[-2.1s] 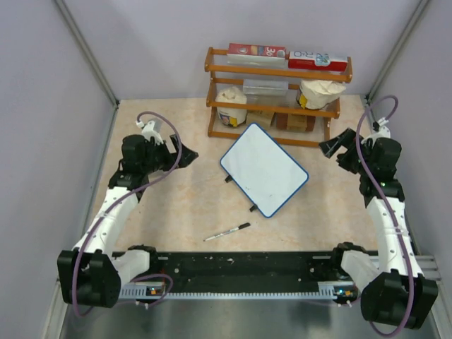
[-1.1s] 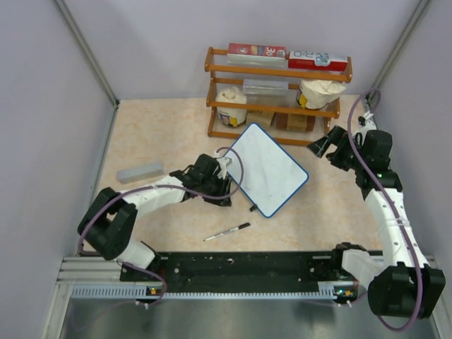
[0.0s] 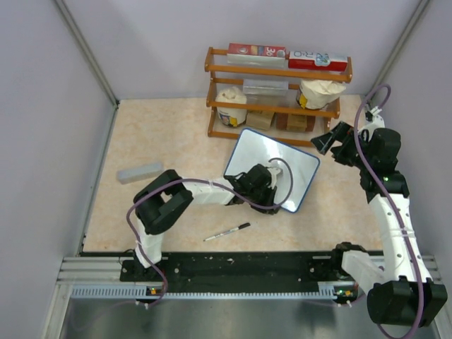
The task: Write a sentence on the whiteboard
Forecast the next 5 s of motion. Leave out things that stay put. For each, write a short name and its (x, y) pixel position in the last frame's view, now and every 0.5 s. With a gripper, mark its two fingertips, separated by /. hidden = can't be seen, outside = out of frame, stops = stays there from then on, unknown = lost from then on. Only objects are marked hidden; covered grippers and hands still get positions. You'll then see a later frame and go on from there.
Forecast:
white marker with black cap: (227, 232) (227, 232) (227, 232) (227, 232) (228, 233) (231, 227) (239, 203) (244, 184) (247, 176) (253, 170) (251, 168)
robot's left gripper: (272, 212)/(273, 213) (294, 206)/(296, 207) (259, 199)/(272, 208) (223, 215)/(236, 228) (218, 233)/(227, 241) (224, 235)/(224, 235) (234, 194)/(234, 194) (242, 186)/(242, 186) (242, 184)/(246, 188) (249, 186)/(249, 186) (247, 181)/(247, 181)
robot's right gripper: (312, 140)/(330, 148) (313, 143)/(332, 151) (310, 143)/(330, 151) (292, 153)/(311, 159) (292, 152)/(311, 157) (292, 149)/(311, 152) (277, 152)/(291, 149) (248, 170)/(252, 163) (243, 168)/(243, 168) (250, 160)/(251, 160) (253, 164)/(260, 151)

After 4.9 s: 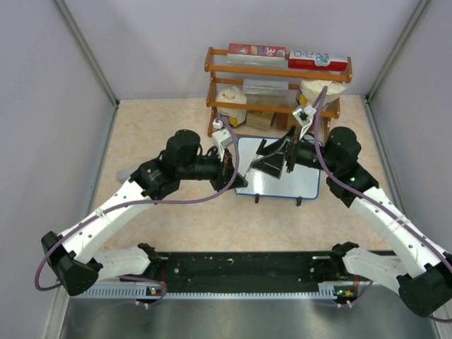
white marker with black cap: (251, 167) (255, 174) (255, 176) (255, 178) (255, 179) (254, 181) (254, 177) (276, 165) (301, 157) (310, 153) (311, 153)
robot's left gripper: (246, 183)/(247, 183) (249, 188)/(249, 188) (249, 191)/(249, 192) (249, 192)/(249, 192) (248, 195)/(248, 195) (248, 196)/(248, 196) (245, 188)/(248, 198) (223, 182)/(237, 196) (224, 195)/(243, 201) (232, 203)/(251, 209) (252, 198)/(267, 202)
robot's right gripper: (251, 163)/(259, 152) (256, 175)/(255, 162) (252, 177)/(251, 171) (250, 179)/(250, 177) (248, 181)/(248, 180) (245, 186)/(245, 185) (244, 182)/(244, 181) (266, 163)/(267, 162) (295, 154)/(296, 154) (302, 151)/(304, 151) (304, 150)/(306, 150)

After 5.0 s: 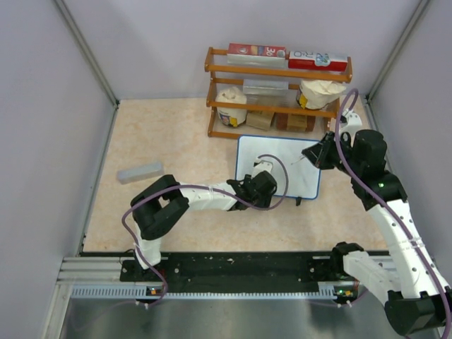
blue-framed whiteboard: (278, 167) (280, 168) (276, 174) (277, 183) stops
white marker with black cap: (311, 153) (312, 153) (312, 154) (313, 157) (315, 157) (312, 170) (306, 194) (305, 190) (302, 171) (294, 164) (293, 162)
robot's left gripper: (253, 198)/(266, 201) (256, 198)/(257, 199) (253, 206)/(255, 207) (253, 222)/(262, 224) (256, 227)/(267, 231) (238, 209)/(259, 217) (217, 218)/(240, 225) (210, 200)/(231, 205) (218, 174)/(235, 177) (225, 169)/(236, 173) (230, 180)/(238, 182)
robot's right gripper: (305, 150)/(306, 150) (305, 150)/(306, 150) (306, 152)/(307, 152) (306, 156)/(307, 155) (309, 155)/(310, 155) (306, 166)/(307, 166) (299, 193)/(300, 193) (298, 189)/(299, 189) (294, 170)/(295, 169) (282, 161)/(283, 161) (286, 158)/(287, 158)

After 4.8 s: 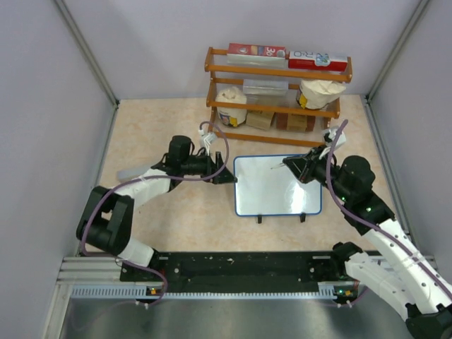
white marker with black cap: (293, 162) (294, 162) (292, 162) (287, 163) (280, 165) (274, 166) (274, 165) (270, 164) stops
robot's left gripper: (227, 177)/(237, 179) (237, 179)/(242, 181) (241, 184)/(242, 185) (241, 191)/(241, 191) (238, 195)/(241, 197) (237, 194)/(240, 197) (237, 177)/(244, 182) (240, 179)/(243, 181) (244, 183)/(245, 183) stops
robot's right gripper: (285, 158)/(286, 158) (286, 159)/(287, 159) (284, 159)/(285, 159) (280, 161)/(281, 161) (270, 165)/(271, 164) (265, 165)/(266, 165) (266, 164)/(267, 164) (260, 165)/(261, 164) (255, 164)/(256, 164) (257, 166)/(258, 165) (268, 160)/(269, 160)

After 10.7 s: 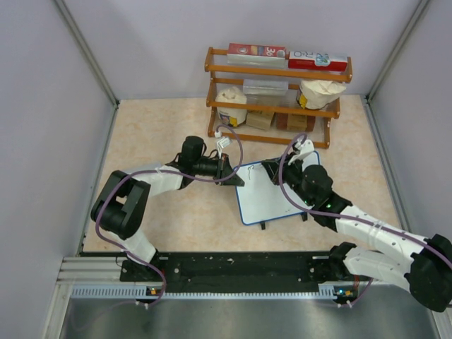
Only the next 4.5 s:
robot's right gripper: (264, 160)/(265, 160) (259, 164)/(260, 163) (264, 165)/(265, 165) (264, 169)/(265, 168) (262, 169)/(263, 169) (268, 166)/(269, 166) (267, 164)/(268, 164) (269, 163)/(270, 163) (269, 163)/(270, 163) (269, 168)/(270, 168)

